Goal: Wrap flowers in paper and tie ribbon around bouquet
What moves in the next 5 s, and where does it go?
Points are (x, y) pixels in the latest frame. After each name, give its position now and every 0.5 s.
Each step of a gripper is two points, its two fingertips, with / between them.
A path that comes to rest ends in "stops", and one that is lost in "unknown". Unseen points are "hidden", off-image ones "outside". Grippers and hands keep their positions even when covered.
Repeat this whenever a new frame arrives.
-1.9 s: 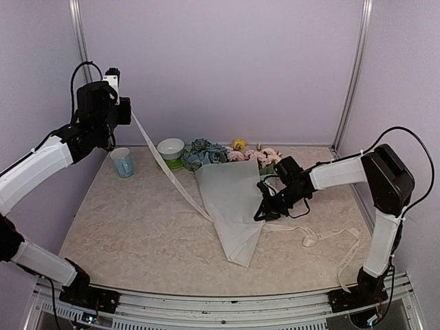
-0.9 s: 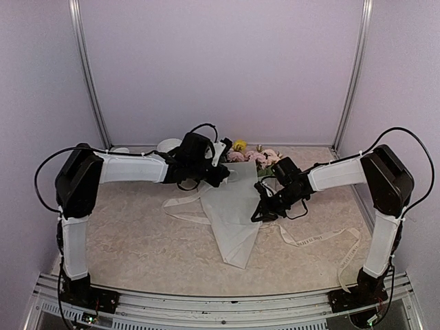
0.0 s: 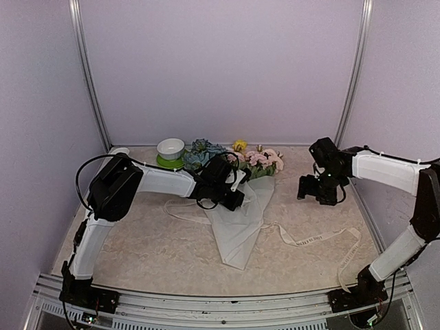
cream printed ribbon: (268, 225) (268, 225) (270, 223) (266, 209) (236, 207) (231, 209) (237, 209) (244, 209) (250, 210) stops
robot's left gripper: (244, 203)/(244, 203) (244, 204)/(244, 204) (244, 204)/(244, 204) (243, 204)/(243, 204) (238, 202)/(238, 202) (233, 192)/(233, 192) (264, 202)/(264, 202) (259, 150)/(259, 150) (227, 167)/(227, 167) (233, 176)/(233, 176) (233, 177)/(233, 177)
robot's right gripper: (298, 197)/(320, 202) (340, 219)/(354, 230) (349, 227)/(349, 227) (289, 125)/(289, 125) (246, 172)/(246, 172) (242, 199)/(242, 199) (229, 193)/(229, 193) (227, 204)/(230, 204) (229, 202)/(235, 202) (232, 200)/(239, 199) (254, 189)/(267, 187)

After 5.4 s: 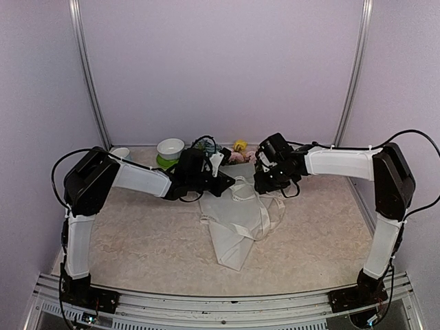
cream printed ribbon: (252, 212) (252, 212) (252, 211) (252, 209) (254, 204) (256, 200) (256, 194) (255, 190) (253, 189) (251, 192) (249, 192)
robot's left gripper: (234, 182)/(234, 182) (233, 182)/(233, 182) (233, 181)/(233, 181) (230, 175)/(238, 183) (241, 181)/(240, 203) (240, 197)/(239, 212) (237, 193)/(237, 207) (241, 200)/(240, 212) (241, 201)/(241, 201) (243, 181)/(243, 181) (241, 174)/(241, 174)
robot's right gripper: (255, 188)/(268, 185) (247, 181)/(264, 176) (242, 186)/(248, 183) (254, 180)/(254, 180) (259, 170)/(259, 170) (257, 147)/(257, 147) (263, 134)/(263, 134) (263, 118)/(263, 118) (257, 121)/(257, 121) (246, 155)/(262, 154) (248, 185)/(254, 181)

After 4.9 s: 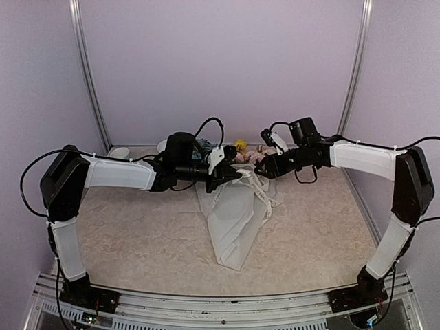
robot's left gripper: (241, 176)/(241, 176) (242, 172)/(242, 172) (242, 171)/(242, 171) (241, 172)/(241, 172) (248, 181)/(248, 181) (249, 180)/(249, 180) (250, 174)/(250, 174) stops
robot's right gripper: (255, 171)/(265, 167) (256, 181)/(261, 178) (250, 181)/(253, 179) (256, 178)/(256, 177) (264, 171)/(265, 171) (260, 176)/(262, 175) (262, 177)/(265, 175) (251, 187)/(252, 187) (255, 179)/(257, 178) (254, 175)/(260, 172) (258, 173)/(265, 171)

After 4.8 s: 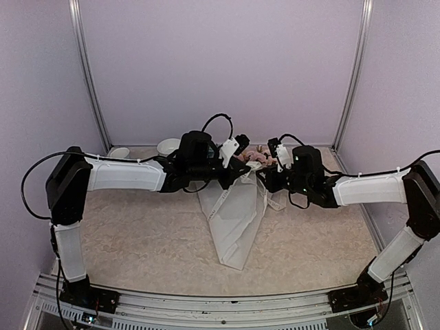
cream printed ribbon: (250, 188) (250, 188) (250, 188) (250, 188) (249, 190) (247, 191) (243, 196) (244, 200) (243, 202) (241, 202) (239, 202)
robot's left gripper: (250, 169)/(250, 169) (251, 172)/(251, 172) (248, 171)/(248, 171) (251, 167)/(251, 167) (250, 167)/(250, 167) (249, 169)/(249, 169) (244, 170)/(244, 170) (240, 175)/(240, 175) (238, 183)/(238, 183) stops
robot's right gripper: (257, 172)/(263, 170) (253, 173)/(262, 170) (258, 177)/(265, 171) (263, 161)/(266, 159) (250, 181)/(251, 181) (247, 189)/(247, 189) (238, 207)/(238, 207) (252, 201)/(253, 200) (259, 181)/(264, 180) (233, 200)/(243, 197) (234, 205)/(241, 203)

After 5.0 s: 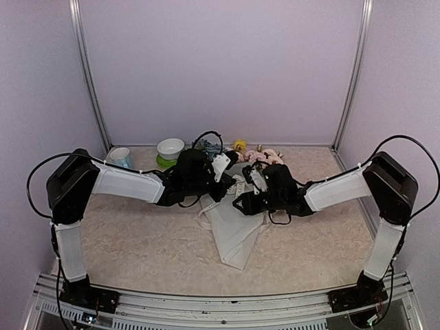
paper-wrapped flower bouquet: (234, 192) (234, 192) (234, 192) (234, 192) (234, 192) (234, 192) (234, 192) (236, 189) (236, 184) stops
cream printed ribbon: (239, 202) (233, 198) (236, 207) (236, 207) (236, 207) (235, 207) (239, 199) (238, 204) (235, 206) (233, 207) (231, 208)
robot's left gripper: (235, 182)/(235, 182) (227, 176)/(227, 176) (223, 197)/(229, 210) (231, 172)/(237, 182) (227, 187)/(234, 197) (225, 192)/(225, 192) (197, 183)/(197, 183) (170, 190)/(170, 190) (156, 198)/(156, 198) (130, 197)/(130, 197) (126, 197)/(126, 197)
robot's right gripper: (233, 204)/(242, 202) (235, 208)/(235, 208) (242, 221)/(242, 221) (245, 228)/(245, 228) (246, 230)/(246, 230) (244, 228)/(244, 228) (281, 193)/(281, 193) (307, 201)/(307, 201) (315, 207)/(316, 207) (322, 211)/(322, 212) (329, 213)/(329, 213)

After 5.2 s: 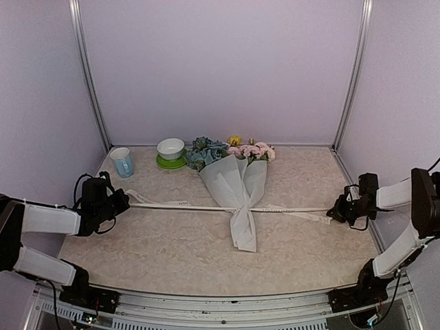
cream printed ribbon: (230, 208) (232, 201) (233, 196) (228, 206) (222, 216) (222, 223) (219, 229) (218, 228) (218, 226) stops
robot's left gripper: (126, 197)/(126, 197) (126, 195)/(126, 195) (183, 160)/(183, 160) (208, 188)/(213, 217) (245, 170)/(249, 185) (249, 184)/(249, 184) (254, 191)/(254, 191) (255, 191)/(255, 191) (252, 184)/(252, 184) (246, 183)/(246, 183) (245, 180)/(245, 180)
robot's right gripper: (330, 213)/(330, 213) (330, 208)/(330, 208) (267, 144)/(267, 144) (259, 136)/(259, 136) (239, 157)/(239, 157) (254, 165)/(256, 162) (230, 207)/(231, 206) (228, 210)/(230, 210) (231, 198)/(232, 197) (256, 178)/(265, 171) (243, 205)/(246, 202)

